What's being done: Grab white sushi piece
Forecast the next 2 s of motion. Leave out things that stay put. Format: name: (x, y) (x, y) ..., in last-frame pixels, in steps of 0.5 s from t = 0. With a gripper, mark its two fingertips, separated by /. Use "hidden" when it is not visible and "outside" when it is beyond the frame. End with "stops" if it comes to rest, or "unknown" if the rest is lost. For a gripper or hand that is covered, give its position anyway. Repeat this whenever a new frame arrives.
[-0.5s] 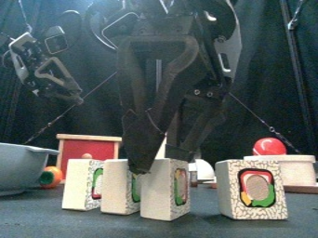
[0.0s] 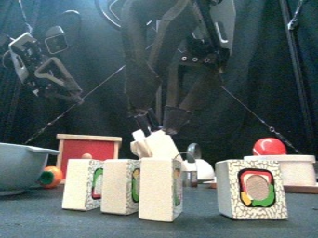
robot's right gripper: (143, 95)/(175, 121) (178, 91)/(217, 110) (204, 125)/(253, 139) (211, 136)/(268, 152) (209, 157)/(267, 171)

